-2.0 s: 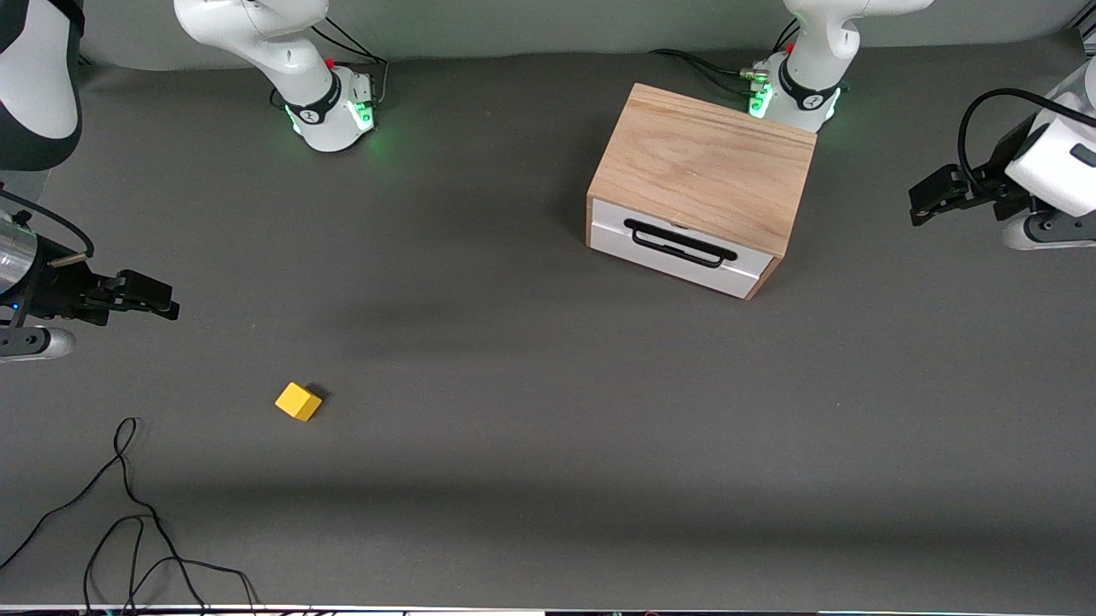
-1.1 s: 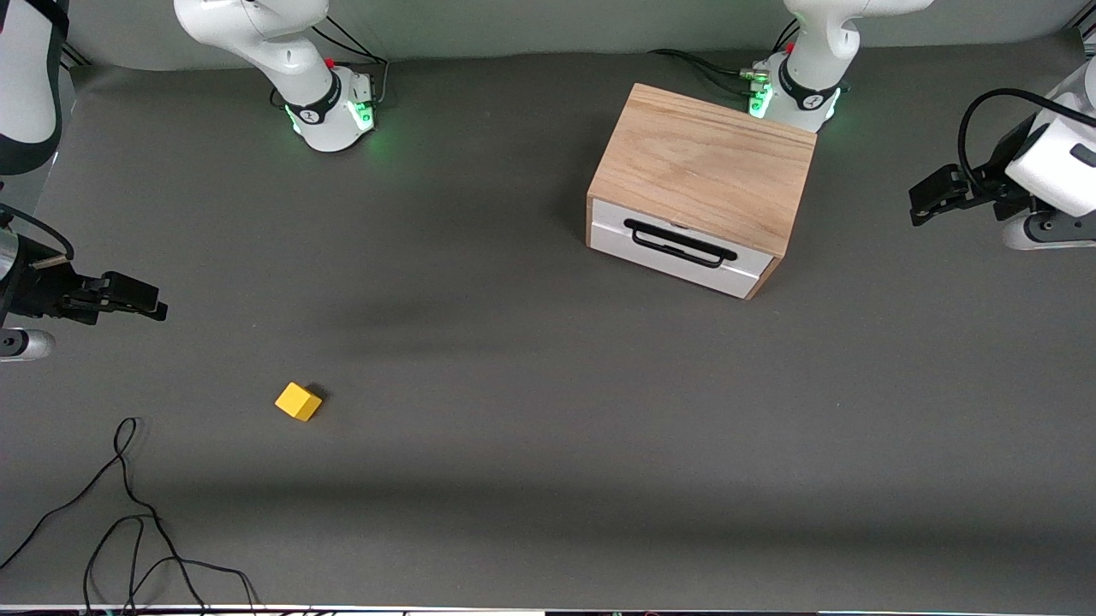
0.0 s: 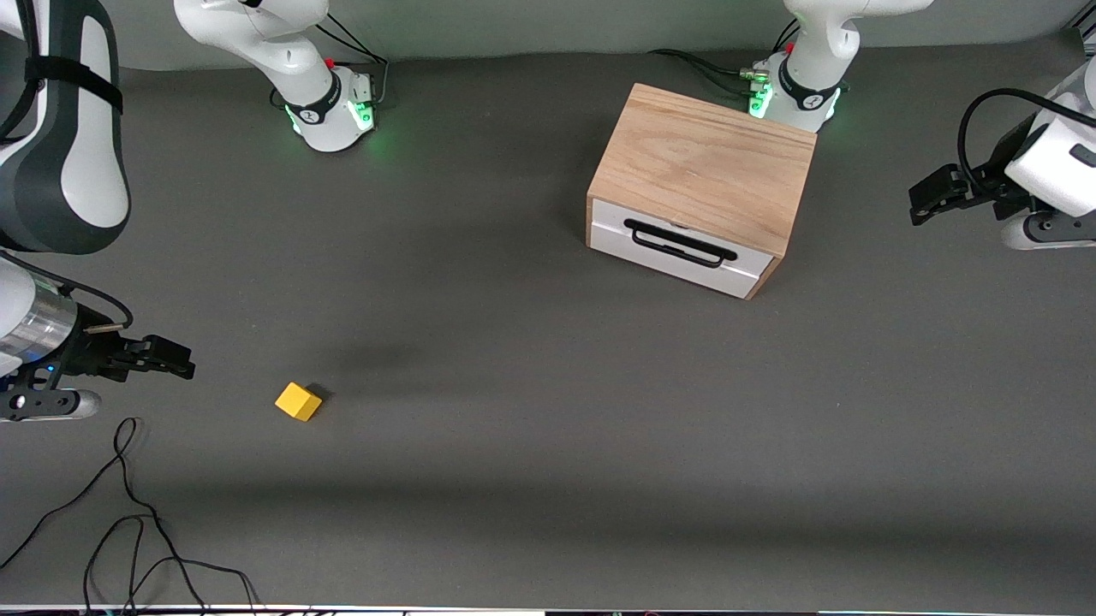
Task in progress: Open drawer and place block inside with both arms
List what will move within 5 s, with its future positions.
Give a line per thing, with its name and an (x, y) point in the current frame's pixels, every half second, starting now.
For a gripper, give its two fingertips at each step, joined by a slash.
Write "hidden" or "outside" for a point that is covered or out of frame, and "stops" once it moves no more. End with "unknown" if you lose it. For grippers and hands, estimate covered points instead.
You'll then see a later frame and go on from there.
white-fronted drawer with black handle: (687, 222) (687, 222) (687, 222) (687, 222) (687, 222) (687, 222) (687, 222) (687, 222) (685, 224) (682, 234) (679, 244)
robot's left gripper: (916, 218)/(994, 213) (887, 224)/(962, 218) (819, 261)/(882, 239) (713, 296)/(760, 260) (697, 296)/(729, 253) (680, 289)/(706, 249) (663, 283)/(686, 245) (666, 275)/(680, 251) (673, 263)/(676, 257) (666, 281)/(669, 276) (663, 298)/(667, 292)
robot's right gripper: (129, 375)/(189, 372) (134, 378)/(195, 376) (145, 385)/(205, 382) (171, 396)/(225, 400) (194, 409)/(244, 416) (210, 416)/(258, 424) (236, 415)/(279, 425) (249, 414)/(290, 425) (260, 405)/(299, 420) (274, 401)/(311, 417) (278, 400)/(314, 416)

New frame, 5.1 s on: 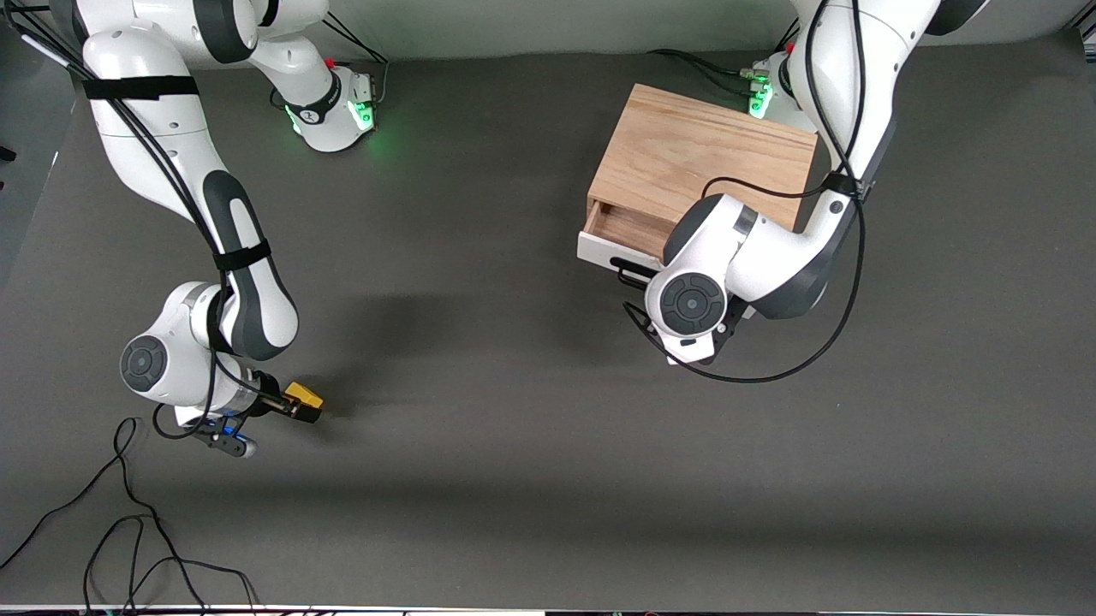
yellow block: (303, 402) (307, 404) (308, 404) (310, 404) (302, 404) (292, 404) (279, 402) (264, 389) (316, 348) (460, 289) (550, 251)
white-fronted drawer with black handle: (678, 246) (678, 249) (676, 252) (672, 266) stops
robot's left gripper: (663, 299)/(666, 294) (662, 302)/(665, 296) (660, 306)/(664, 300) (663, 360)/(682, 333) (665, 356)/(697, 314) (667, 336)/(703, 296) (666, 342)/(702, 305) (679, 365)/(717, 327) (795, 320)/(855, 288) (916, 278)/(993, 267) (921, 261)/(1001, 257)
robot's right gripper: (279, 397)/(316, 414) (293, 394)/(330, 411) (291, 394)/(327, 411) (297, 397)/(322, 410) (297, 403)/(318, 413) (284, 401)/(308, 410) (266, 399)/(294, 406) (251, 392)/(281, 397) (282, 353)/(314, 353) (476, 267)/(512, 262) (597, 239)/(630, 234)

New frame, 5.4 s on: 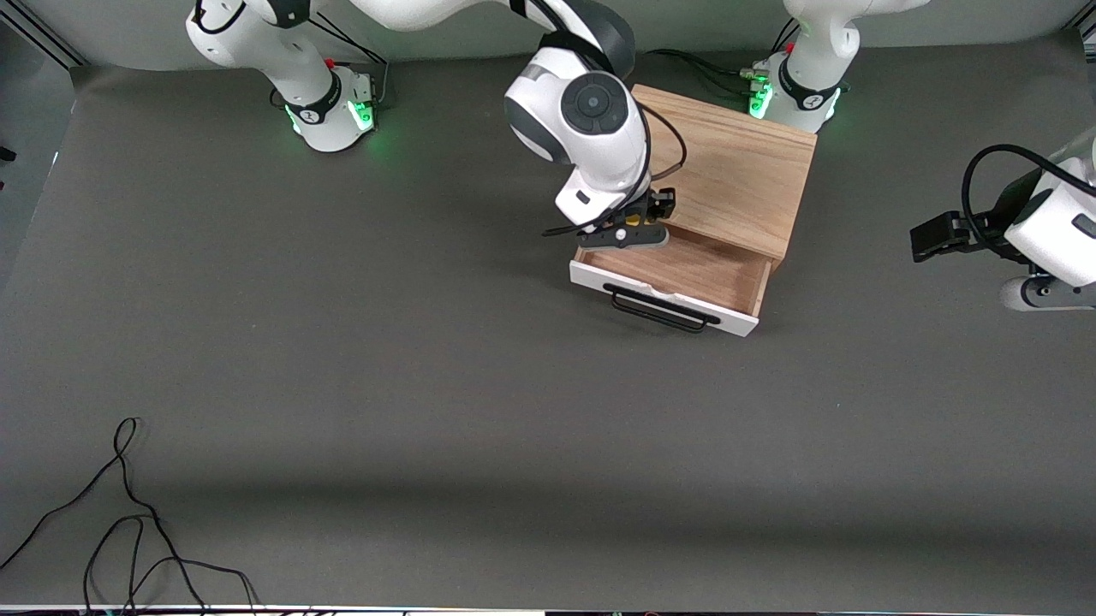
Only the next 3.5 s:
yellow block: (630, 217) (630, 231) (635, 247) stops
robot's left gripper: (919, 254)/(999, 250) (926, 236)/(1008, 230) (914, 217)/(993, 211) stops
robot's right gripper: (619, 225)/(650, 223) (614, 234)/(644, 234) (620, 250)/(649, 251) (615, 251)/(656, 253) (614, 243)/(668, 244) (467, 269)/(526, 281) (194, 276)/(250, 288) (123, 261)/(181, 271)

